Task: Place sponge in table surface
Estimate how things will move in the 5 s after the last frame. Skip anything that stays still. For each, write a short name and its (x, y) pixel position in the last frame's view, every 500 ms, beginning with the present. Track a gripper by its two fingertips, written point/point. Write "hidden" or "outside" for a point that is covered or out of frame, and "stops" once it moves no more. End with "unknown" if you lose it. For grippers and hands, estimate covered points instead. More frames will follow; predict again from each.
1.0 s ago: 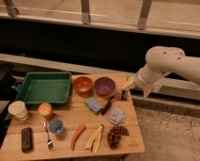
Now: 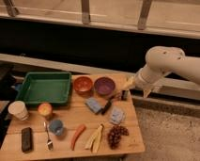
robot's right gripper: (125, 88)/(146, 95) (125, 88)/(146, 95) (124, 88)/(145, 95) (120, 87)/(141, 93) (106, 84)/(125, 88) (95, 84)/(114, 87) (94, 84)/(114, 87) (87, 91)/(106, 92) (80, 98)/(99, 97) (84, 100)/(101, 100) (87, 101)/(104, 102)

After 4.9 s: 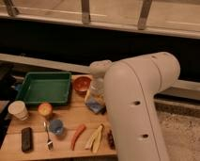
blue sponge: (94, 105) (95, 106) (92, 104) (89, 102) (88, 97) (88, 89) (88, 90) (87, 99) (84, 106) (83, 108) (83, 108)
robot's right gripper: (87, 101)/(104, 101) (87, 102)/(103, 103) (90, 104)/(98, 104) (91, 103)/(95, 103) (90, 97)/(95, 97) (93, 87)/(98, 87) (93, 88)/(98, 88) (90, 99)/(95, 99) (87, 104)/(92, 105) (80, 105)/(95, 108) (79, 104)/(96, 108)

